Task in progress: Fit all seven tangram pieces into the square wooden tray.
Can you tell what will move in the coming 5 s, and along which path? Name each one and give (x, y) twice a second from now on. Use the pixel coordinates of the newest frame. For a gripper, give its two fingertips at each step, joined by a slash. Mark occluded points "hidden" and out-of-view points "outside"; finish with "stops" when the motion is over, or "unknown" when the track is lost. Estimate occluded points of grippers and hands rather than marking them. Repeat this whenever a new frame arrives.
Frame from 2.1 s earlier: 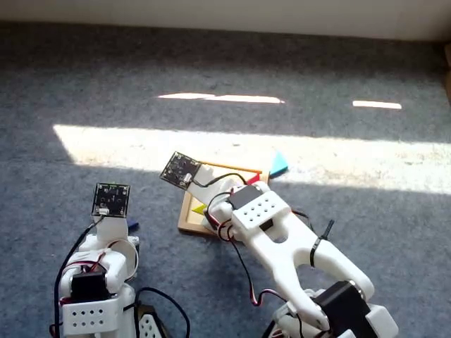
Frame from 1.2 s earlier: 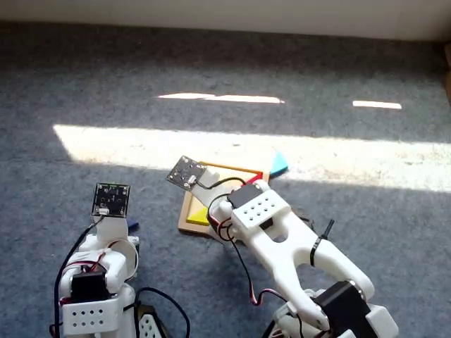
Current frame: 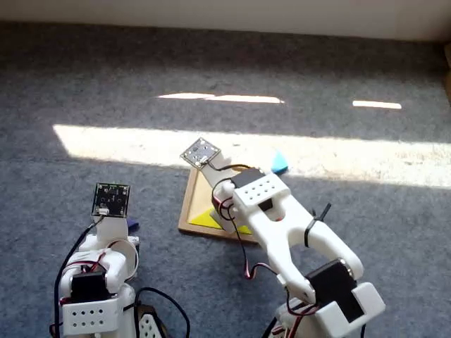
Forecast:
orange parallelogram: (285, 218) (285, 218) (285, 218) (286, 217) (286, 212) (286, 209) (285, 207) (284, 207) (285, 205) (290, 204) (290, 206)
right gripper: (232, 233)/(248, 215) (251, 231)/(268, 214) (273, 223)/(290, 207) (280, 225)/(297, 210) (281, 219)/(298, 204) (282, 213)/(300, 199) (280, 213)/(298, 198) (276, 216)/(293, 201) (279, 212)/(296, 198) (284, 209)/(301, 196) (287, 207)/(304, 195)

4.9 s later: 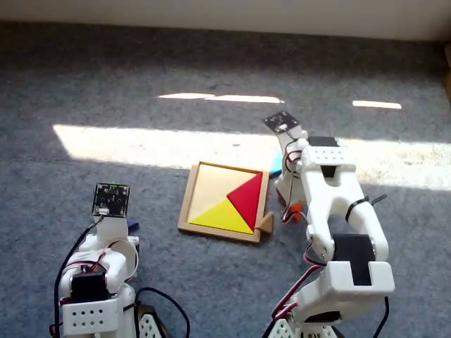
orange parallelogram: (291, 206) (288, 206) (285, 208) (284, 207) (285, 207) (282, 205) (281, 207) (273, 194) (245, 172) (227, 165) (223, 173)
right gripper: (288, 206)/(306, 195) (282, 209)/(299, 197) (279, 211)/(296, 198) (284, 209)/(300, 197) (284, 209)/(299, 197) (276, 211)/(289, 199) (276, 211)/(288, 201) (270, 202)/(282, 190) (245, 183)/(255, 171) (230, 177)/(235, 162) (227, 182)/(231, 168)

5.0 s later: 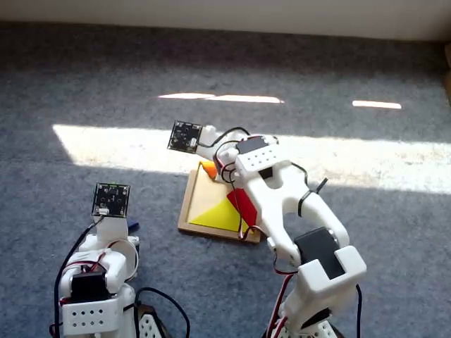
orange parallelogram: (223, 173) (222, 175) hidden hidden hidden (220, 178) (219, 181) (216, 186) (215, 181) (207, 175) (200, 180)
right gripper: (227, 182)/(231, 168) (225, 189)/(230, 173) (219, 197)/(225, 182) (218, 194)/(224, 178) (218, 193)/(224, 177) (218, 188)/(226, 173) (220, 194)/(227, 178) (219, 198)/(225, 182) (221, 192)/(227, 176) (212, 184)/(219, 171) (198, 185)/(210, 178)

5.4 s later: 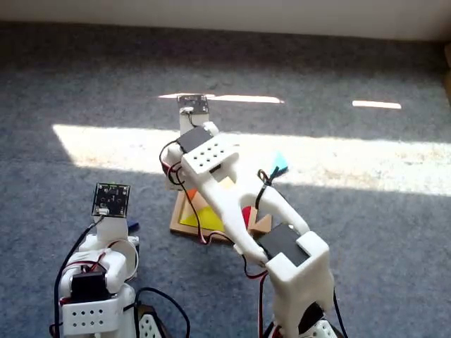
orange parallelogram: (195, 184) (197, 188) (198, 192) (198, 193) (193, 204) (192, 208) stops
right gripper: (187, 187)/(202, 184) (189, 187)/(205, 187) (192, 185)/(211, 187) (199, 183)/(221, 184) (195, 202)/(215, 201) (194, 196)/(214, 195) (191, 208)/(211, 206) (189, 220)/(209, 216) (194, 215)/(214, 211) (200, 210)/(219, 207) (198, 213)/(218, 209)

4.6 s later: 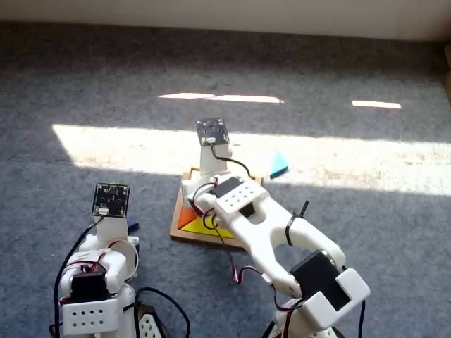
right gripper: (201, 209)/(221, 206) (198, 214)/(218, 210) (197, 212)/(217, 208) (193, 215)/(213, 210) (231, 195)/(251, 193) (274, 176)/(295, 179) (272, 170)/(293, 173) (271, 166)/(290, 169) (270, 166)/(289, 168) stops

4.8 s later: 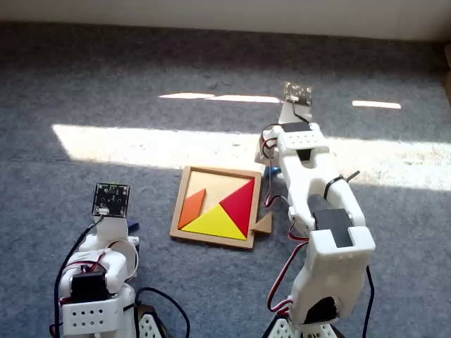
light blue triangle: (278, 168) (278, 167) (277, 163) (246, 187) (216, 211) (216, 213) (216, 213) hidden hidden hidden hidden
right gripper: (268, 165)/(286, 168) (270, 165)/(285, 167) (271, 161)/(285, 163) (239, 185)/(254, 186) (207, 209)/(223, 208) stops

